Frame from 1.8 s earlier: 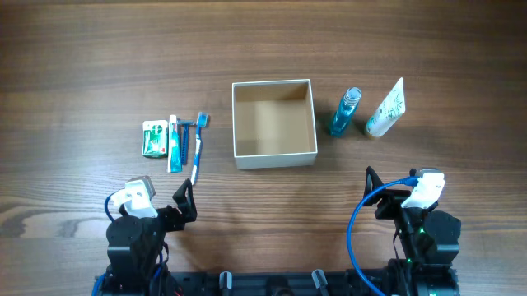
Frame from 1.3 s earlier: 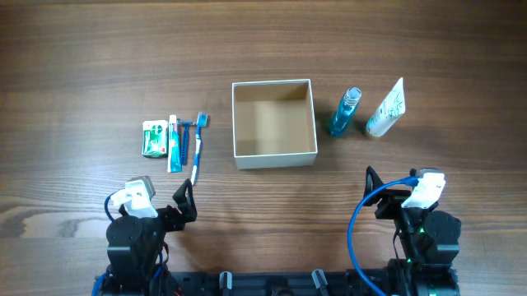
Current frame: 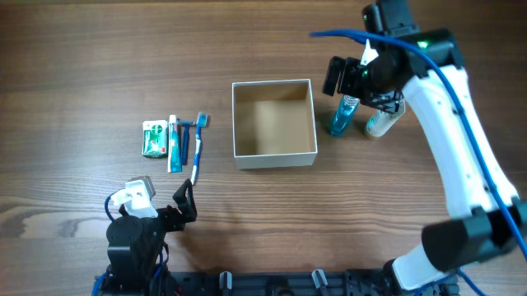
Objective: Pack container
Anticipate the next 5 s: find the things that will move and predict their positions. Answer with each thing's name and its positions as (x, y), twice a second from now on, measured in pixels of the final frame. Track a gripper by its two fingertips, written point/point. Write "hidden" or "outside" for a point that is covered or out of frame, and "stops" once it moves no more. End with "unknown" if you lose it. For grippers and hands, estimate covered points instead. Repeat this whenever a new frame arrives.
blue mouthwash bottle: (344, 113) (344, 113) (339, 107) (317, 87) (307, 97) (301, 101) stops
white lotion tube: (386, 112) (386, 112) (386, 112) (386, 112) (386, 112) (386, 112) (386, 112) (384, 112) (359, 116) (320, 122) (300, 127)
robot's right gripper: (327, 88)/(369, 101) (333, 100)/(364, 113) (348, 107)/(358, 110) (311, 94)/(325, 94) (294, 96)/(306, 95) (290, 100)/(322, 94) (383, 65)/(433, 73) (385, 101)/(387, 101) (379, 97)/(382, 98) (322, 111)/(325, 111) (295, 114)/(320, 112)

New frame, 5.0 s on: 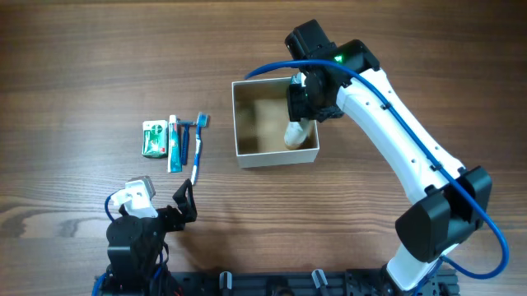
green soap packet: (155, 138) (155, 138) (155, 138) (155, 138) (155, 138) (152, 140) (179, 132) (214, 120) (276, 131) (273, 121) (270, 113)
robot's left gripper: (151, 188)/(189, 182) (151, 188)/(189, 182) (161, 183)/(195, 179) (102, 127)/(152, 110) (127, 140)/(168, 130) (123, 139)/(162, 132) (133, 148)/(164, 139) (145, 140)/(163, 132) (249, 106)/(274, 107) (240, 118)/(267, 115) (149, 145)/(183, 132)
robot's right gripper: (295, 114)/(320, 112) (403, 80)/(458, 95) (425, 76)/(466, 105) stops

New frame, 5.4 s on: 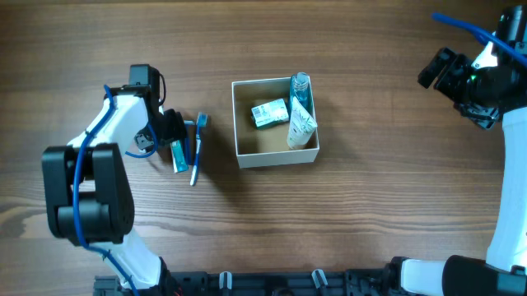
teal toothpaste tube: (176, 146) (209, 129) (246, 109) (262, 102) stops
blue razor: (186, 141) (186, 141) (186, 141) (186, 141) (186, 141) (201, 125) (225, 99) (248, 130) stops
blue and white toothbrush: (198, 147) (198, 147) (198, 147) (198, 147) (198, 147) (198, 147) (198, 147) (198, 147) (198, 147) (198, 148) (203, 130)
robot's left gripper: (156, 145)/(182, 137) (174, 145)/(174, 145) (252, 102)/(259, 102) (216, 107)/(243, 104) (171, 140)/(192, 132) (184, 144)/(185, 144) (217, 98)/(218, 98) (241, 117)/(262, 115) (179, 127)/(205, 123) (193, 143)/(207, 142) (195, 138)/(195, 138)

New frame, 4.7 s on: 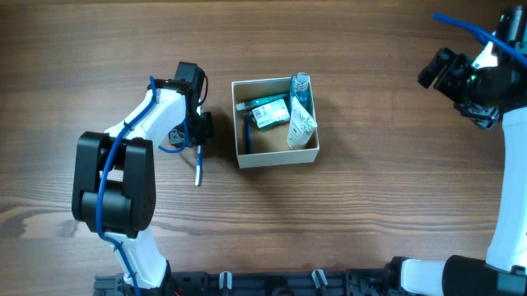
blue and white toothbrush: (198, 148) (207, 117) (224, 112) (246, 123) stops
robot's left gripper: (200, 143)/(200, 143) (188, 111)/(189, 111) (248, 101)/(249, 101) (239, 115)/(270, 108) (151, 103)/(202, 94) (108, 165)/(163, 157) (141, 175)/(183, 171) stops
robot's right gripper: (422, 76)/(462, 104) (422, 76)/(462, 104) (422, 76)/(462, 104) (422, 76)/(462, 104) (422, 75)/(462, 104) (422, 76)/(462, 104) (422, 75)/(462, 104) (422, 76)/(462, 104) (424, 75)/(464, 104) (423, 107)/(480, 108) (378, 176)/(424, 170)

